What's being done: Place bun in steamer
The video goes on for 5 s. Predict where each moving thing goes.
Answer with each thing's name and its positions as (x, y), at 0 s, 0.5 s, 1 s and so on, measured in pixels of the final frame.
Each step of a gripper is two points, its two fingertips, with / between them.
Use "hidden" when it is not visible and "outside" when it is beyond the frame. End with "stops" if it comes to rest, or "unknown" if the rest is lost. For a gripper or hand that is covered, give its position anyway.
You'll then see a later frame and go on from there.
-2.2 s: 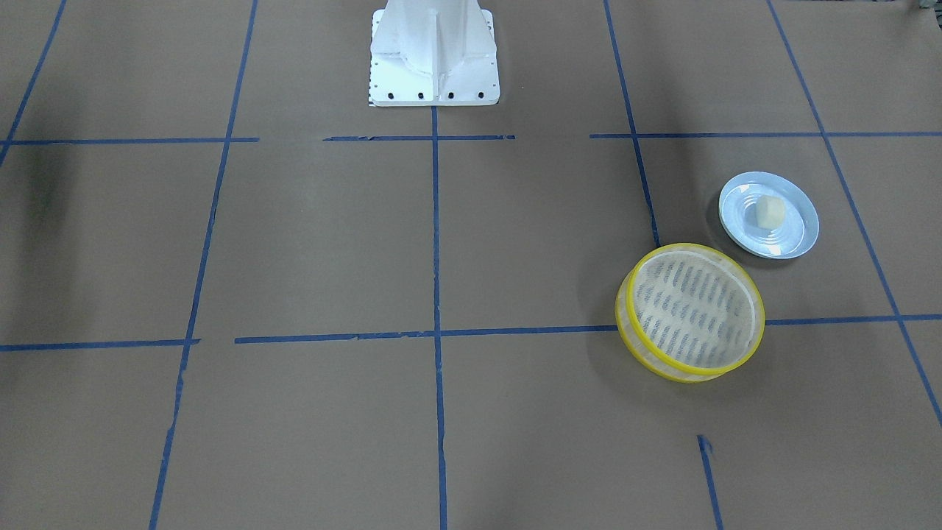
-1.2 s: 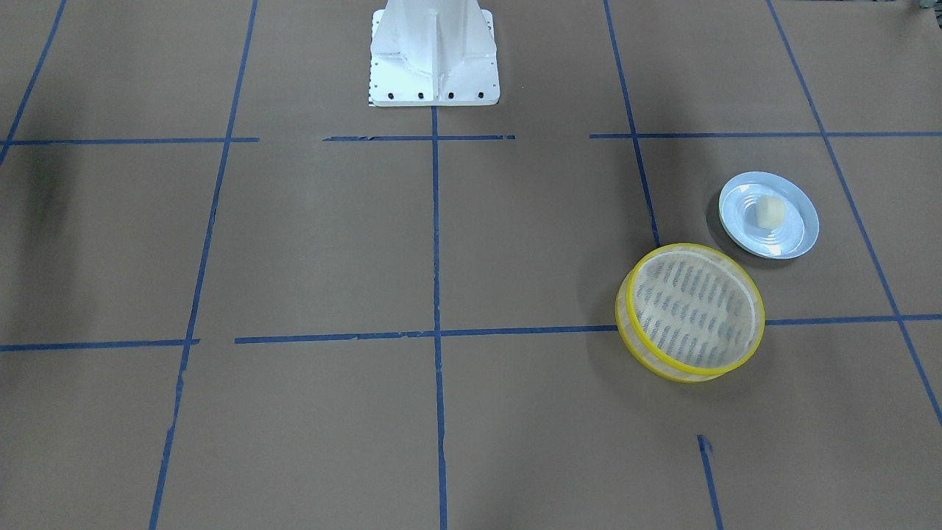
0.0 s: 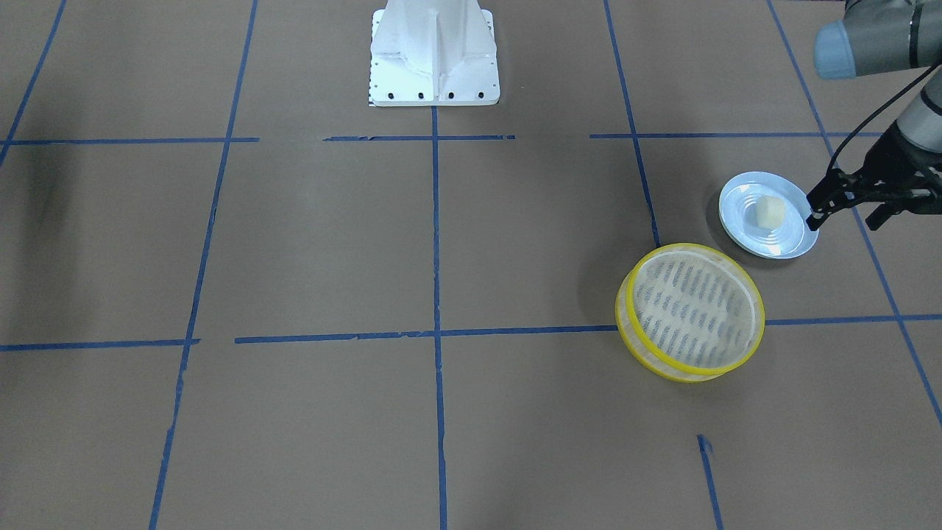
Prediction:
robot's left gripper: (868, 227)/(812, 228) (845, 211)/(794, 214) (839, 205)/(791, 207) (821, 211)/(774, 212) (805, 216)/(758, 216) (794, 215)/(748, 214) (793, 212)/(747, 211) (787, 212)/(751, 211) (779, 212)/(759, 212) stops

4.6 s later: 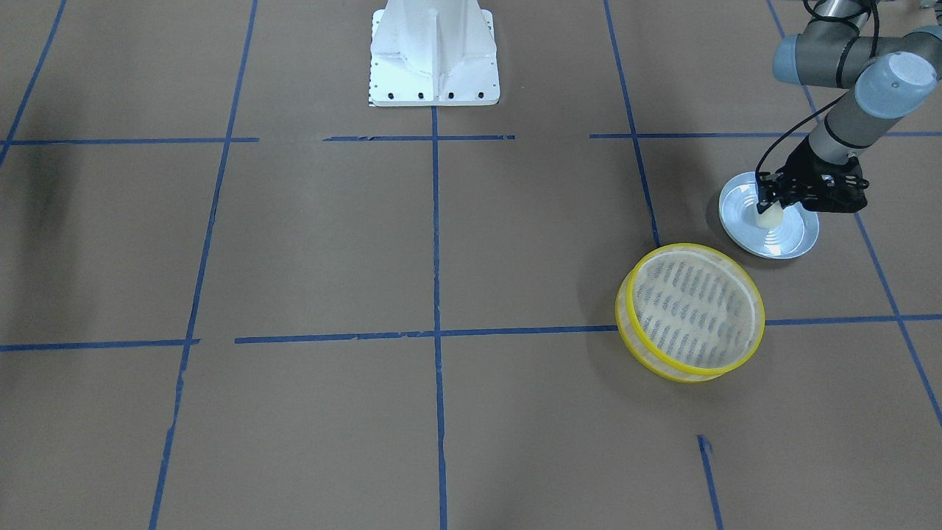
white bun: (770, 213) (773, 208) (775, 186) (785, 200) (768, 234) (718, 283) (692, 306) stops
robot's left gripper: (774, 211)/(761, 211) (775, 204)/(762, 203) (775, 182)/(762, 182) (787, 201)/(775, 201) (756, 247)/(742, 247) (705, 287)/(693, 287) (699, 305)/(686, 305) (700, 306)/(686, 306) (713, 307)/(679, 306) (724, 304)/(670, 302) (762, 266)/(703, 260)

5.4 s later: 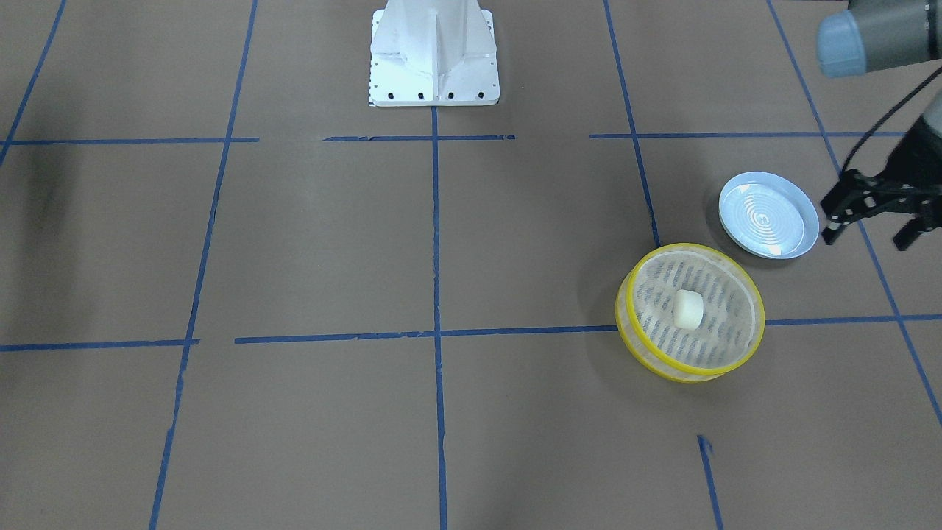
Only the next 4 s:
robot's left gripper: (893, 248)/(826, 243) outside outside outside outside stops

